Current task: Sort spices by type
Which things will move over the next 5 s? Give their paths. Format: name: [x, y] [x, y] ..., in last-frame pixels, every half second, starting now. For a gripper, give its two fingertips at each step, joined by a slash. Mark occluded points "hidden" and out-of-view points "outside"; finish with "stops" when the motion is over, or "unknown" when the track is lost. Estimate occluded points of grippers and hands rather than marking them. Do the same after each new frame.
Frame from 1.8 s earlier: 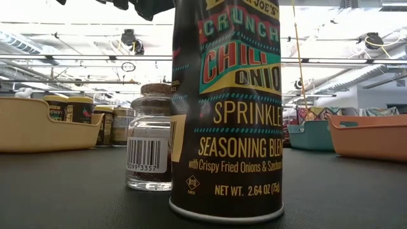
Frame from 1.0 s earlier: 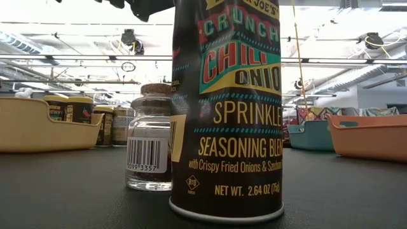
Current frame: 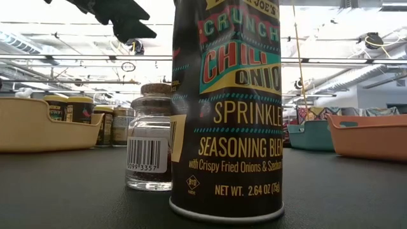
left gripper: [156, 36]/[149, 17] [153, 44]/[148, 26] [149, 51]/[147, 33] [149, 52]/[147, 34] [149, 52]/[146, 36] [147, 60]/[145, 45] [164, 68]/[164, 55] [185, 78]/[188, 67] [195, 82]/[199, 72] [195, 83]/[199, 73] [195, 87]/[201, 78]
right gripper: outside outside [219, 47]/[244, 47] [218, 57]/[242, 57] [216, 67]/[240, 67] [229, 69]/[248, 71] [238, 76]/[252, 80] [246, 83]/[254, 90] [249, 86]/[256, 94] stops

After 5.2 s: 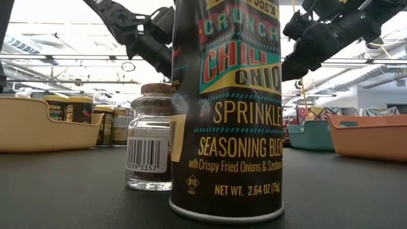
black chili onion seasoning can with yellow lid: hidden hidden hidden hidden hidden [139, 63] [100, 74] [64, 86] [61, 103] [62, 112] [62, 114]
left gripper: [196, 89]/[202, 80] [198, 94]/[205, 85] [198, 96]/[206, 89] [196, 95]/[203, 89] [176, 79]/[185, 72] [137, 61]/[145, 55] [105, 66]/[102, 62] [75, 75]/[62, 72] [67, 95]/[57, 91] [68, 104]/[56, 98] [76, 102]/[58, 95]
right gripper: [249, 86]/[256, 94] [249, 86]/[256, 94] [249, 86]/[256, 94] [249, 86]/[256, 94] [250, 81]/[257, 90] [251, 72]/[259, 82] stops

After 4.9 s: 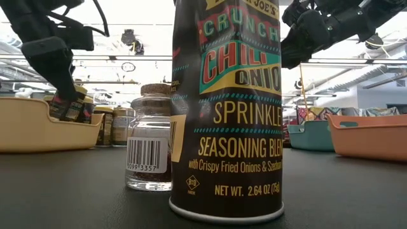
black chili onion seasoning can with yellow lid: [65, 110] [58, 117] stops
left gripper: [74, 102]/[58, 95] [82, 95]/[63, 85] [93, 76]/[66, 65] [117, 45]/[58, 39] [139, 16]/[51, 15] [144, 16]/[54, 17] [142, 24]/[50, 12] outside outside outside outside
right gripper: [253, 71]/[261, 81] [253, 70]/[261, 80] [254, 65]/[262, 75] [257, 48]/[266, 58] [259, 33]/[270, 42] outside outside outside outside outside outside

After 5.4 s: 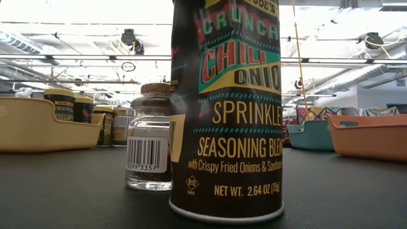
black chili onion seasoning can with yellow lid: [226, 103] [225, 103] [227, 103] [226, 32] hidden hidden [61, 32] [32, 57] [25, 79] [28, 88] [30, 97]
left gripper: outside outside outside outside outside outside [56, 18]/[69, 13] [43, 38]/[34, 39] [37, 62]/[28, 62] [40, 73]/[29, 71] [43, 83]/[30, 80]

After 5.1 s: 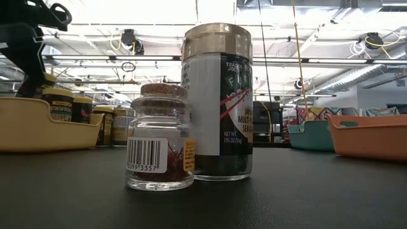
black chili onion seasoning can with yellow lid: [31, 99] [31, 113] [31, 118] stops
left gripper: [43, 85]/[31, 81] [46, 85]/[31, 74] [46, 84]/[31, 73] [62, 59]/[57, 49] [88, 62]/[99, 59] [114, 73]/[123, 67] [139, 41]/[141, 24] [145, 34]/[147, 16] stops

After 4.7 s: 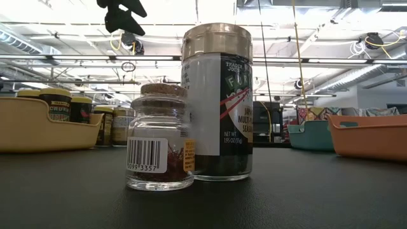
black chili onion seasoning can with yellow lid: hidden hidden hidden hidden hidden [343, 25] hidden hidden [244, 123] [247, 125] [250, 126]
left gripper: [145, 34]/[147, 16] [145, 34]/[147, 16] [145, 34]/[147, 16] [145, 34]/[147, 16] [144, 35]/[146, 17] [144, 36]/[145, 18] [139, 39]/[139, 22] [136, 42]/[135, 25] [144, 45]/[146, 30] [163, 55]/[172, 44] [181, 65]/[198, 58]
right gripper: outside outside outside outside outside [331, 6]/[365, 3] [272, 43]/[298, 42] [228, 87]/[249, 87] [241, 105]/[259, 104] [270, 88]/[284, 85] [299, 72]/[309, 67]

